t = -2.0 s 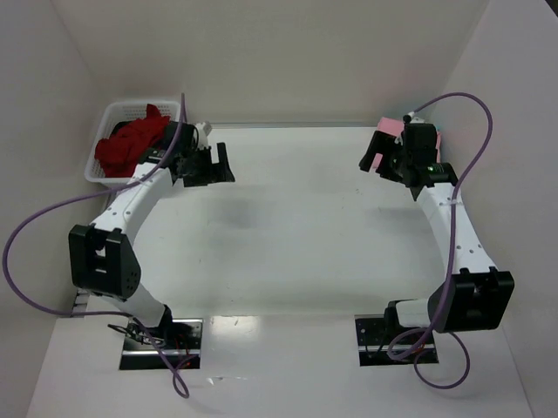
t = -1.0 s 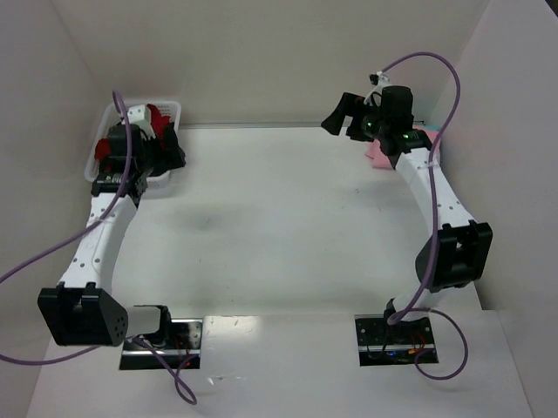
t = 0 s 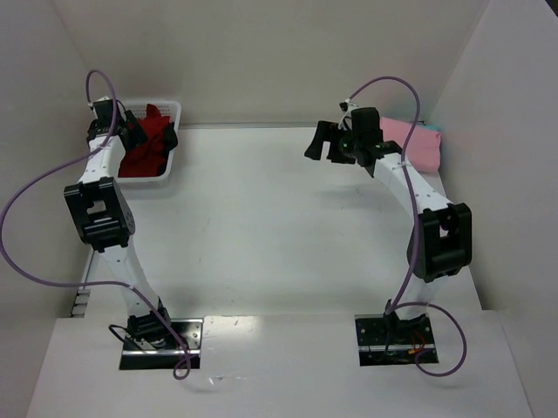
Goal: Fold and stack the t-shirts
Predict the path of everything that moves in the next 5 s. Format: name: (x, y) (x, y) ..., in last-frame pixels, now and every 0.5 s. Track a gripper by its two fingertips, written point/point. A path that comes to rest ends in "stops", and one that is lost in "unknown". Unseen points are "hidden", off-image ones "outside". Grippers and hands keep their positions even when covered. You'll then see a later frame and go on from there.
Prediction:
dark red t-shirt: (133, 145) (133, 145) (157, 154) (181, 163) (205, 171) (234, 234) (247, 239) (253, 235) (255, 224) (257, 229) (257, 230)
robot's left gripper: (117, 153)/(140, 140) (120, 156)/(138, 146) (129, 149)/(129, 149) (138, 82)/(138, 82) (167, 61)/(167, 61) (180, 71)/(180, 71) (222, 146)/(222, 146) (261, 147)/(261, 147) (256, 131)/(256, 131) (244, 119)/(248, 119) (216, 150)/(247, 154)
robot's right gripper: (306, 153)/(329, 156) (309, 155)/(333, 158) (314, 156)/(338, 160) (321, 152)/(346, 156) (321, 148)/(345, 148) (322, 149)/(345, 148) (330, 155)/(354, 153) (328, 166)/(353, 168) (323, 169)/(346, 170) (302, 177)/(324, 176) (289, 187)/(311, 184)

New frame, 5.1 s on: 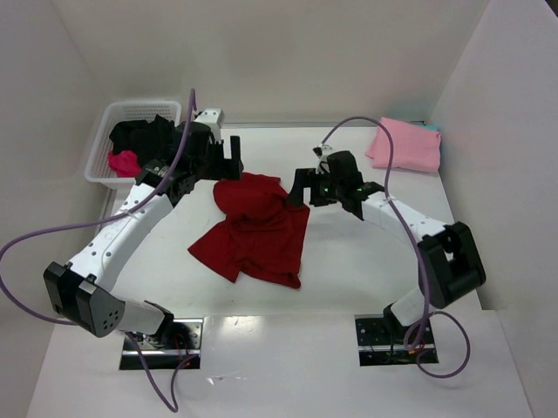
dark red t-shirt: (257, 230) (257, 230) (257, 230) (273, 186) (299, 154) (294, 169) (310, 168) (265, 121) (272, 108) (272, 129) (248, 159)
robot's left gripper: (211, 164)/(242, 166) (207, 171)/(236, 171) (202, 174)/(231, 173) (224, 183)/(248, 185) (257, 178)/(275, 182) (279, 182)/(296, 187) (282, 174)/(282, 174) (190, 70)/(190, 70) (177, 84)/(177, 84) (172, 85)/(172, 85) (185, 76)/(185, 76)
robot's right gripper: (287, 199)/(309, 197) (275, 197)/(295, 195) (279, 189)/(279, 189) (281, 104)/(281, 104) (284, 87)/(284, 87) (304, 105)/(304, 105) (324, 105)/(324, 105) (362, 83)/(362, 83) (381, 57)/(381, 57) (381, 54)/(381, 54) (337, 126)/(337, 126)

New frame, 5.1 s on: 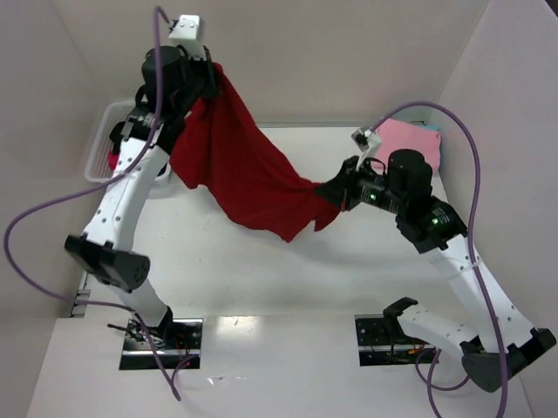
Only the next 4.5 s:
dark red t-shirt: (243, 165) (284, 167) (277, 174) (265, 183) (259, 201) (262, 198) (270, 198) (291, 204) (301, 213) (298, 222)
robot's left gripper: (222, 69)/(222, 69) (280, 93)/(280, 93) (279, 109)/(279, 109) (257, 114)/(257, 114) (259, 130)/(259, 130) (263, 127)/(263, 127) (267, 128)/(267, 128) (252, 152)/(259, 154) (246, 163)/(270, 169) (254, 193)/(275, 199)
robot's right gripper: (315, 187)/(315, 187) (313, 204)/(334, 193) (312, 168)/(340, 165) (324, 144)/(349, 145) (301, 159)/(313, 153) (289, 184)/(299, 180) (296, 173)/(296, 173) (323, 129)/(323, 129) (351, 157)/(351, 157) (356, 189)/(356, 189)

